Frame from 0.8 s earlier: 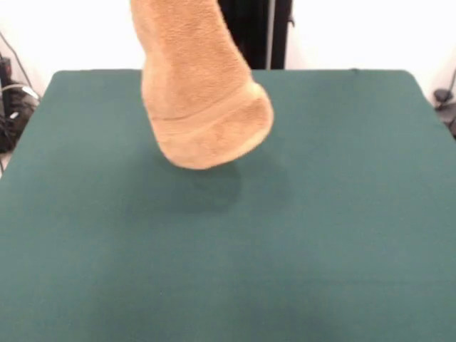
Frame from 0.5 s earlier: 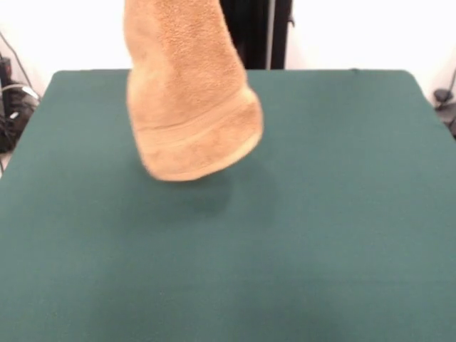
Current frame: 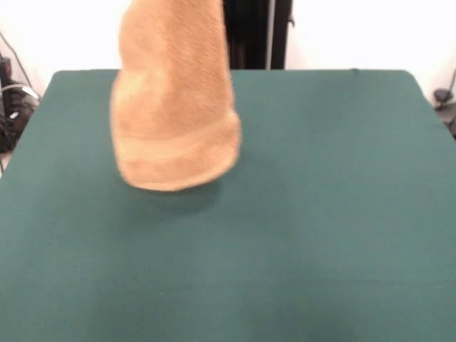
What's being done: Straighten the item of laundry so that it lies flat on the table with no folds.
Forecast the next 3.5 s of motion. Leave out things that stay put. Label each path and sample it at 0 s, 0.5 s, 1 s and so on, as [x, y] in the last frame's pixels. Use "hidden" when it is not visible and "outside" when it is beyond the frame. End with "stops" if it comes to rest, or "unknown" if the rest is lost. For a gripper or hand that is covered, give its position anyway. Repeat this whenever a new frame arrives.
orange towel: [175, 95] [249, 140] [256, 148] [250, 144] [234, 133] [203, 116] [191, 108] [196, 107]

